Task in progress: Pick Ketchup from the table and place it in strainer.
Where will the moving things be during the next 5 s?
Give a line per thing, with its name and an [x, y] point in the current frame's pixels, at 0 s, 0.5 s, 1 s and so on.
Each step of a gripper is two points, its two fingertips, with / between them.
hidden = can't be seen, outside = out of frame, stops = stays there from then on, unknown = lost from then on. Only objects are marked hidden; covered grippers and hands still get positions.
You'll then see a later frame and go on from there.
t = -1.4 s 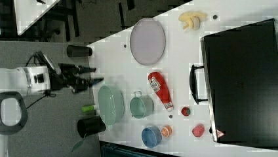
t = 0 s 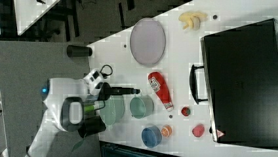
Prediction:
red ketchup bottle: [161, 90] [161, 90] [161, 90] [159, 90] [142, 90] [125, 90] [108, 91] [99, 102] [99, 105] [104, 105] [109, 105]
robot gripper: [133, 91]/[140, 92] [146, 85]/[152, 86] [156, 87]/[161, 88] [162, 90]/[167, 91] [146, 91]/[150, 92] [130, 91]/[134, 92] [114, 93]/[118, 94] [103, 104]/[107, 105] [102, 108]/[105, 109] [105, 109]/[108, 110] [108, 110]/[112, 110]

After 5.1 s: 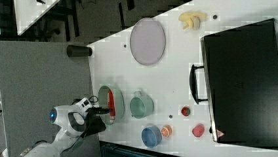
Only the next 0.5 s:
robot gripper: [109, 110]/[113, 111] [91, 104]/[100, 106]

